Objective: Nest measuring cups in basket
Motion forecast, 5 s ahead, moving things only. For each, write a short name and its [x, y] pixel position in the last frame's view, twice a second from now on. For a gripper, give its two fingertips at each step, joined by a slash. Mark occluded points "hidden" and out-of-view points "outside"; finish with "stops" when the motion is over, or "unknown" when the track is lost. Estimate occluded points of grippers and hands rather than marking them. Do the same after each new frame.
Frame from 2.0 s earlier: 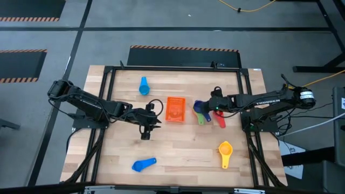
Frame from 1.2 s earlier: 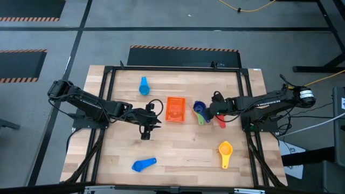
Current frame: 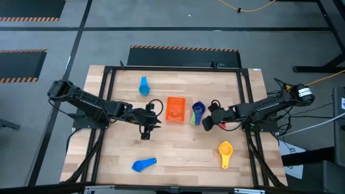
yellow measuring cup: [225, 153] [225, 153] [225, 153] [225, 153] [225, 153] [225, 153] [225, 154] [217, 151] [201, 130] [201, 114] [200, 110]
robot's right gripper: [203, 121]/[204, 120] [212, 134]/[213, 132] [228, 140]/[229, 138] [228, 143]/[230, 141] [228, 144]/[229, 142] [228, 145]/[229, 143] [227, 146]/[228, 144] [220, 146]/[220, 145] [205, 122]/[205, 122] [205, 104]/[205, 103] [205, 102]/[205, 102]

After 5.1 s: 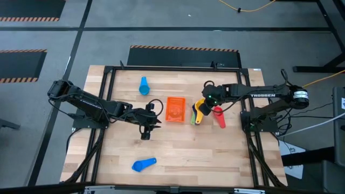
robot's left gripper: [162, 123]/[161, 127] [162, 123]/[161, 127] [162, 122]/[162, 125] [165, 105]/[165, 109] [152, 89]/[153, 92] [149, 88]/[151, 91] [148, 90]/[150, 92] [148, 89]/[149, 91] [148, 88]/[149, 90] [148, 89]/[150, 92] [148, 93]/[149, 95]
robot's right gripper: [205, 102]/[205, 102] [204, 103]/[206, 101] [203, 104]/[206, 101] [203, 106]/[205, 103] [202, 109]/[204, 106] stops

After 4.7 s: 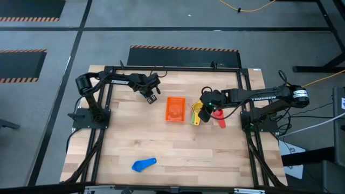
teal measuring cup: hidden hidden [150, 101] [153, 116] [153, 125] [153, 126] [153, 125] [151, 124] stops
robot's left gripper: [148, 91]/[149, 94] [148, 96]/[148, 96] [150, 112]/[150, 113] [148, 128]/[148, 129] [147, 133]/[147, 134] [149, 130]/[148, 134] [150, 130]/[149, 134] [147, 127]/[148, 131] stops

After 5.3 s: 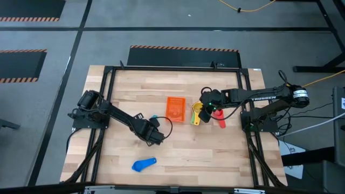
teal measuring cup: [150, 125] [158, 134] [167, 144] stops
robot's left gripper: [147, 127]/[148, 129] [148, 130]/[148, 130] [167, 139]/[167, 139] [169, 136]/[168, 138] [171, 138]/[170, 140] [158, 134]/[158, 137] [146, 128]/[145, 131] stops
robot's right gripper: [201, 109]/[202, 106] [201, 109]/[202, 106] [201, 109]/[202, 106] [201, 109]/[202, 106] [197, 110]/[199, 107] [183, 118]/[183, 115] [163, 133]/[162, 130] [158, 141]/[157, 138] [160, 142]/[158, 139] [160, 141]/[159, 138] [163, 141]/[162, 139]

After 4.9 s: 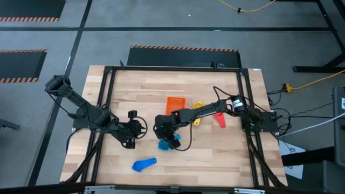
teal measuring cup: [169, 142] [169, 142] [175, 141] [188, 134] [200, 118] [205, 109] [203, 109] [202, 111] [202, 111] [202, 111] [198, 112]
robot's right gripper: [162, 141]/[161, 139] [164, 141]/[163, 139] [167, 142]/[167, 142] [187, 129]/[187, 129] [208, 104]/[208, 103] [206, 104]/[207, 104] [205, 105]/[205, 105] [204, 106]/[206, 105] [210, 106]/[212, 105] [211, 109]/[213, 108] [200, 116]/[202, 115]

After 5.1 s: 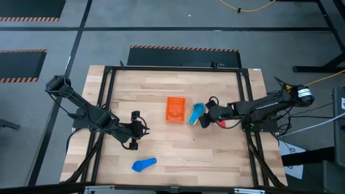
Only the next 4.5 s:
robot's right gripper: [199, 118]/[200, 117] [202, 117]/[203, 116] [216, 106]/[218, 105] [222, 105]/[223, 104] [222, 108]/[223, 106] [222, 109]/[224, 107] [222, 109]/[224, 107] [219, 108]/[221, 106] stops

